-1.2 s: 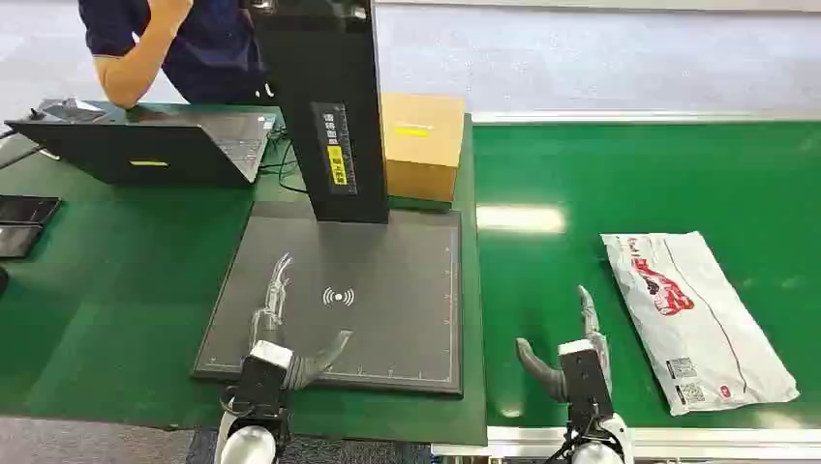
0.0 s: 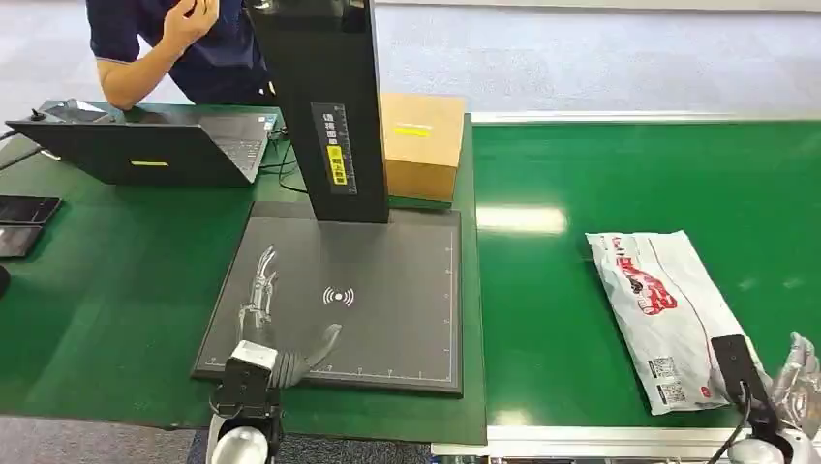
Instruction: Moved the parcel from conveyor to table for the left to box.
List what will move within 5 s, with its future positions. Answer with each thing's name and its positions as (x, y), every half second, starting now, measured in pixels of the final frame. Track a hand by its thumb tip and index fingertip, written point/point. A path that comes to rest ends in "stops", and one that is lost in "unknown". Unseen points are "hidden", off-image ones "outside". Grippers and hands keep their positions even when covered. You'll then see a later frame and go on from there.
white plastic parcel with red print: (672, 322) (655, 318) (623, 303) (570, 273) (517, 243) (436, 247) (397, 264) (394, 278) (398, 290) stops
left robot hand: (337, 327)/(272, 249) (337, 332)/(273, 254) (336, 336)/(272, 258) (334, 337)/(268, 260) (331, 337)/(264, 261) (328, 336)/(257, 263) (323, 337)/(250, 266) (333, 345)/(264, 269) (346, 354)/(282, 273) (355, 339)/(291, 248) (397, 325)/(357, 223)
right robot hand: (721, 372)/(795, 335) (690, 376)/(741, 344) (652, 361)/(687, 331) (605, 317)/(636, 285) (557, 273)/(584, 239) (477, 263)/(490, 222) (435, 271)/(440, 226) (443, 307)/(461, 236) (460, 350)/(496, 247) (523, 372)/(589, 274) (539, 363)/(613, 270)
human hand: (199, 3)/(210, 0) (207, 3)/(216, 0) (212, 3)/(219, 1) (212, 5)/(219, 3) (213, 7)/(218, 6) (249, 63)/(255, 66) (257, 81)/(264, 86) (254, 84)/(263, 91) (251, 87)/(260, 96) stops

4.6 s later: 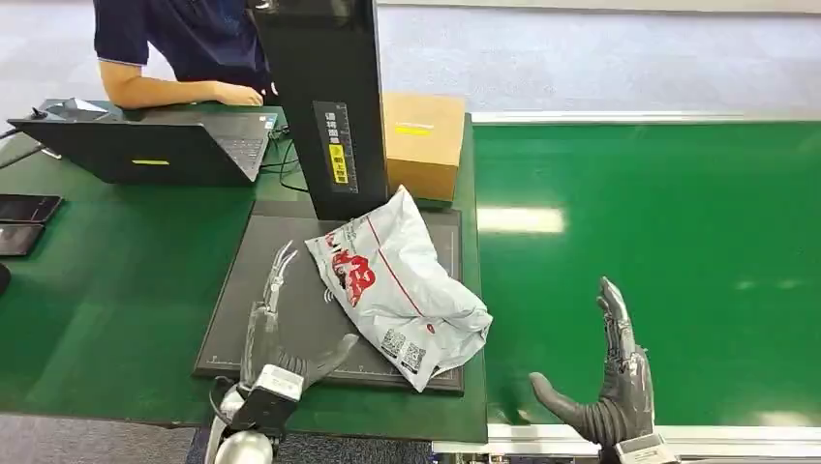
white plastic parcel with red print: (398, 290) (398, 290) (398, 288) (384, 279) (361, 266) (307, 251) (155, 244) (120, 273) (168, 289) (182, 294) (182, 294)
left robot hand: (355, 336)/(291, 242) (408, 322)/(373, 218) (402, 323)/(412, 255) (381, 311)/(397, 260) (349, 291)/(346, 244) (287, 271)/(265, 229) (132, 260)/(85, 218) (109, 265)/(36, 222) (223, 273)/(142, 215) (283, 308)/(202, 234) (300, 328)/(223, 252)
right robot hand: (534, 376)/(604, 278) (540, 360)/(616, 268) (536, 355)/(608, 265) (532, 350)/(600, 262) (526, 346)/(592, 259) (520, 342)/(582, 256) (510, 341)/(568, 252) (497, 335)/(554, 244) (502, 333)/(560, 244) (497, 343)/(555, 254) (476, 353)/(535, 261)
human hand: (253, 91)/(263, 100) (253, 92)/(262, 101) (250, 93)/(260, 102) (248, 94)/(258, 103) (245, 94)/(255, 103) (244, 95)/(253, 103) (244, 95)/(253, 103) (246, 95)/(256, 103) (245, 95)/(255, 103) (242, 95)/(252, 103) (232, 96)/(242, 105)

